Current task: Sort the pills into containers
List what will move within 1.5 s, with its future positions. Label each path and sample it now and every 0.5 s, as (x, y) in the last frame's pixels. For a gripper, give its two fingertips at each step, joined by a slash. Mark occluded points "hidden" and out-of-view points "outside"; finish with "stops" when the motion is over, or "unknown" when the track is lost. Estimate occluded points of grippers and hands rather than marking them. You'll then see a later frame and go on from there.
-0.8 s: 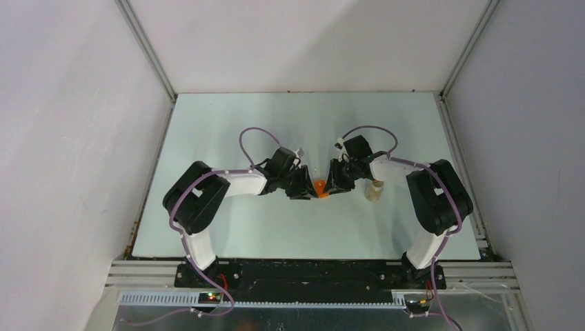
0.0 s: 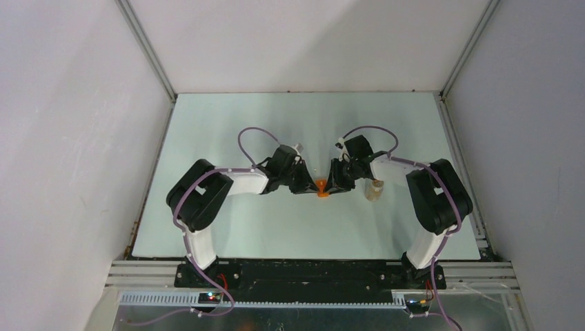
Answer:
robot's left gripper: (318, 190)/(318, 190) (318, 190)/(318, 190) (302, 166)/(314, 165) (231, 147)/(257, 143)
robot's right gripper: (324, 191)/(328, 192) (325, 191)/(328, 192) (327, 168)/(335, 169) (381, 147)/(405, 151)

